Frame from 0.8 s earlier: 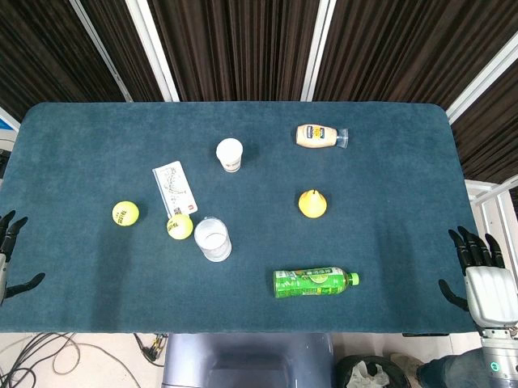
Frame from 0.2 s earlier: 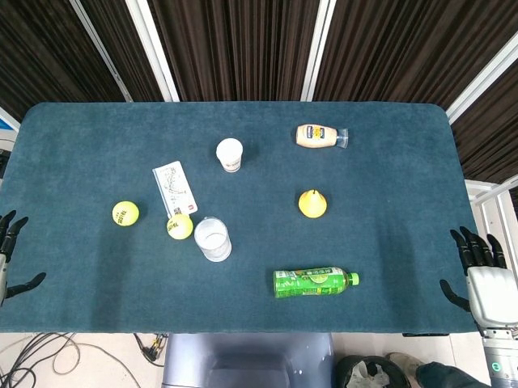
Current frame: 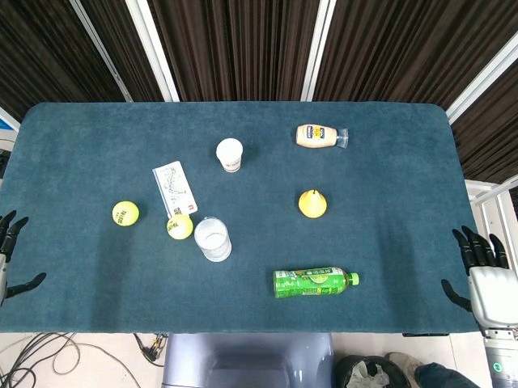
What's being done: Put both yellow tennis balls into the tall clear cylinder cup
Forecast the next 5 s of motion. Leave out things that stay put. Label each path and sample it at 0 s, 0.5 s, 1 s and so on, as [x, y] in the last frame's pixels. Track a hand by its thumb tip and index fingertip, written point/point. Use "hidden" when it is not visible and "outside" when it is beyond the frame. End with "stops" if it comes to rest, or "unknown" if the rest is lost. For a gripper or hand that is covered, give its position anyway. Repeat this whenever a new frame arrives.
yellow tennis ball: [125, 213] [125, 213] [125, 213] [125, 213] [126, 215] [125, 211] [140, 198] [184, 204] [212, 228] [213, 234] [215, 243]
left robot hand: [45, 274]/[28, 218] [71, 260]/[65, 204] [106, 231]/[113, 179] [129, 230]/[138, 183] [131, 233]/[139, 194] [131, 226]/[137, 196] [147, 213]/[153, 184] [188, 220]/[199, 191] [214, 245]/[228, 217] [213, 251]/[229, 220] [202, 241]/[221, 203]
right robot hand: [443, 280]/[453, 230] [443, 280]/[453, 230] [443, 280]/[453, 230] [446, 278]/[456, 229] [448, 278]/[459, 228] [450, 278]/[463, 228] [452, 277]/[465, 228] [453, 277]/[468, 227] [456, 277]/[472, 226] stops

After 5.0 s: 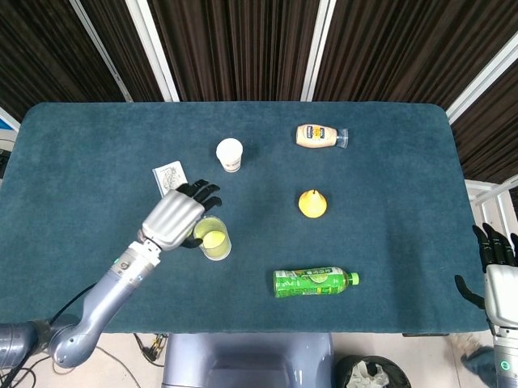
yellow tennis ball: hidden [180, 226] [180, 226] [179, 227] [177, 230] [176, 217] [194, 211] [211, 225] [215, 237] stops
left robot hand: [202, 241]/[221, 203] [148, 230]/[158, 188] [163, 240]/[176, 201] [177, 247]/[191, 212] [181, 245]/[194, 217] [182, 231]/[191, 205] [199, 226]/[209, 199] [215, 242]/[228, 214] [216, 252]/[236, 215] [174, 258]/[191, 214] [107, 269]/[113, 223]
right robot hand: [456, 276]/[474, 226] [449, 278]/[464, 229] [451, 277]/[467, 228] [453, 276]/[470, 227] [453, 276]/[470, 226] [455, 276]/[473, 226] [457, 275]/[476, 225] [461, 274]/[481, 224] [463, 273]/[486, 223] [460, 274]/[481, 224] [453, 276]/[470, 225]

